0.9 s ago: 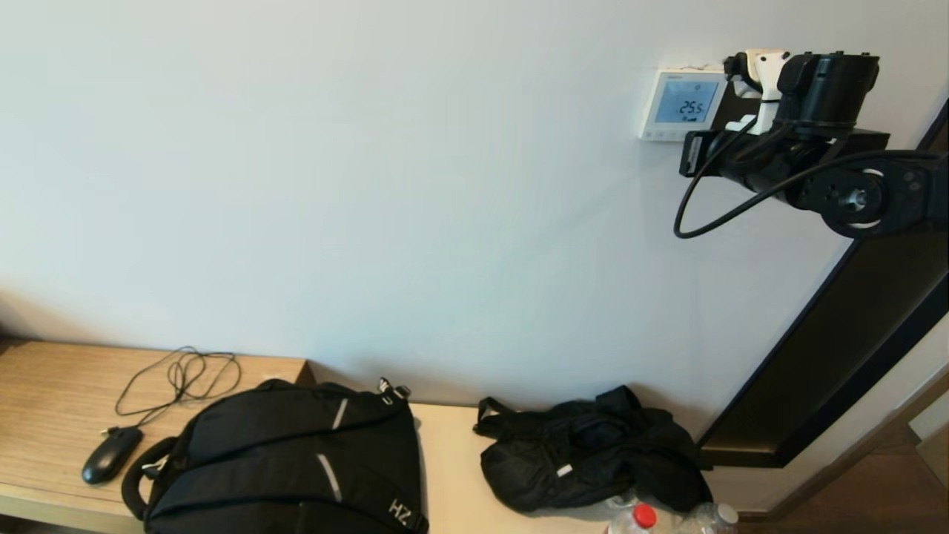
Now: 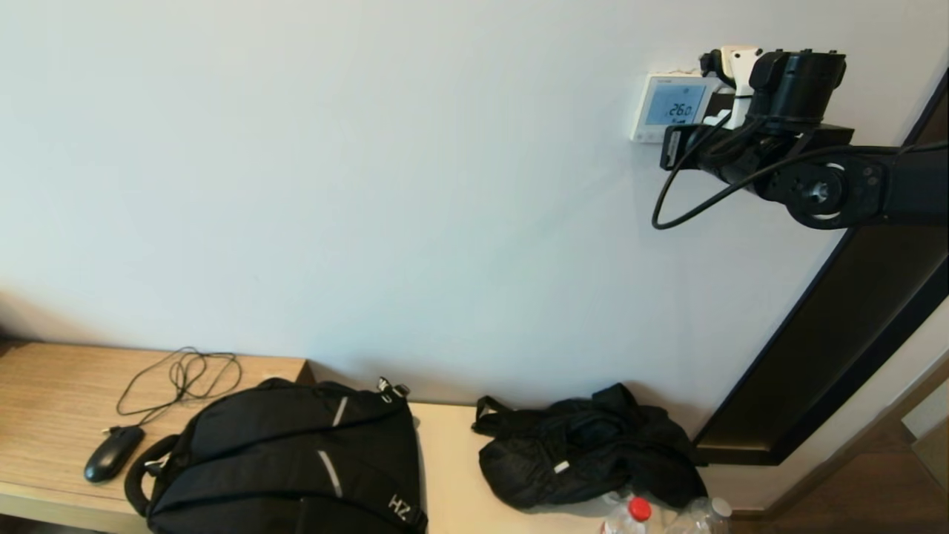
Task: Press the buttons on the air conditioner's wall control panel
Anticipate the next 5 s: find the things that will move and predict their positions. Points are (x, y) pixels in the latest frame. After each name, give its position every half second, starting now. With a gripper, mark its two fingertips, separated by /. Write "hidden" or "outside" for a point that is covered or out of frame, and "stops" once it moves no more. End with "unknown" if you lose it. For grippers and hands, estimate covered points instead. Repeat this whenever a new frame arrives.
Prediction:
robot's right gripper: (672, 126)/(674, 126) (679, 114)/(681, 114) (700, 113)/(702, 113) (724, 121)/(727, 121) (718, 134)/(721, 133) (711, 132)/(714, 132) (706, 128)/(709, 128) (701, 131)/(703, 131) (700, 131)/(703, 131) (727, 118)/(729, 118) (830, 112)/(833, 112)

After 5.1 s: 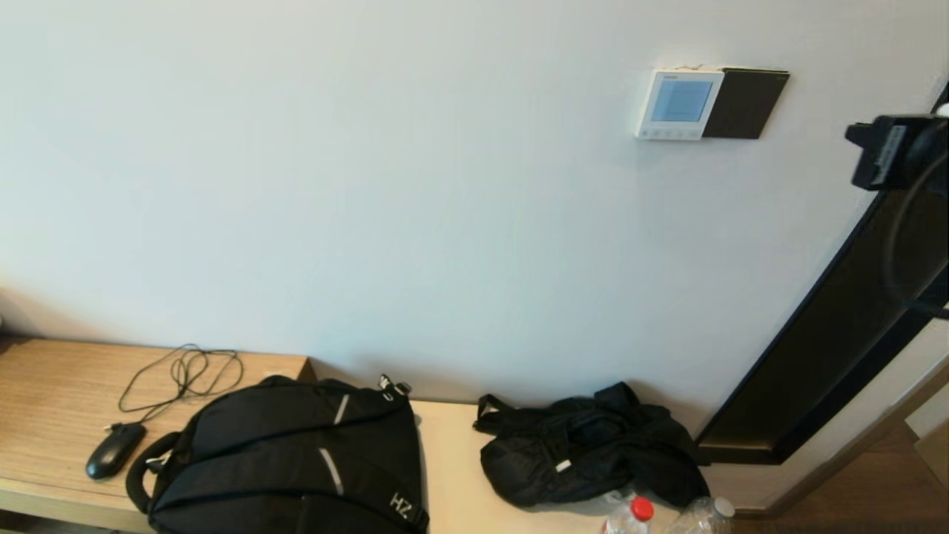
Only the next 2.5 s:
robot's right gripper: (852, 118)/(856, 118) outside outside outside outside outside

